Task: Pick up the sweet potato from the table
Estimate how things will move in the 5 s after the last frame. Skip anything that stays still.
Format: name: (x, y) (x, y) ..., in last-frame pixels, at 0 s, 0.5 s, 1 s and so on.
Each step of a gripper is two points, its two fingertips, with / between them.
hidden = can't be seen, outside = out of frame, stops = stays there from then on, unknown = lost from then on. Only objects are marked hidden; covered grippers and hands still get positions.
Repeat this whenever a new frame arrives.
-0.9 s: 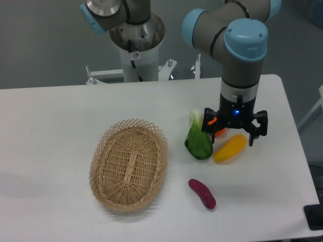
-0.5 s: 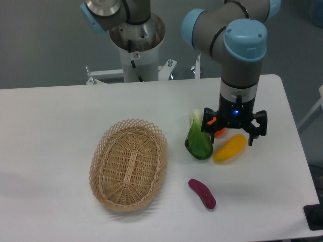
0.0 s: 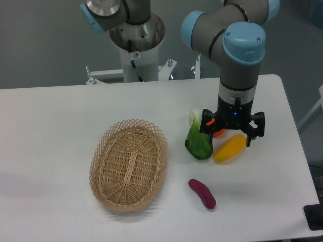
purple sweet potato: (202, 194) (202, 194) (202, 194) (202, 194) (202, 194) (202, 194) (203, 194) (205, 193) (208, 193) (214, 182) (221, 167)
gripper: (246, 143)/(212, 141) (232, 164)/(200, 165) (227, 188)/(198, 190) (229, 194)/(201, 201) (227, 196)/(200, 204) (226, 196)/(199, 203) (222, 198)/(202, 203) (218, 199)/(206, 202) (219, 201)/(209, 203) (227, 196)/(215, 197) (230, 177)/(217, 177)

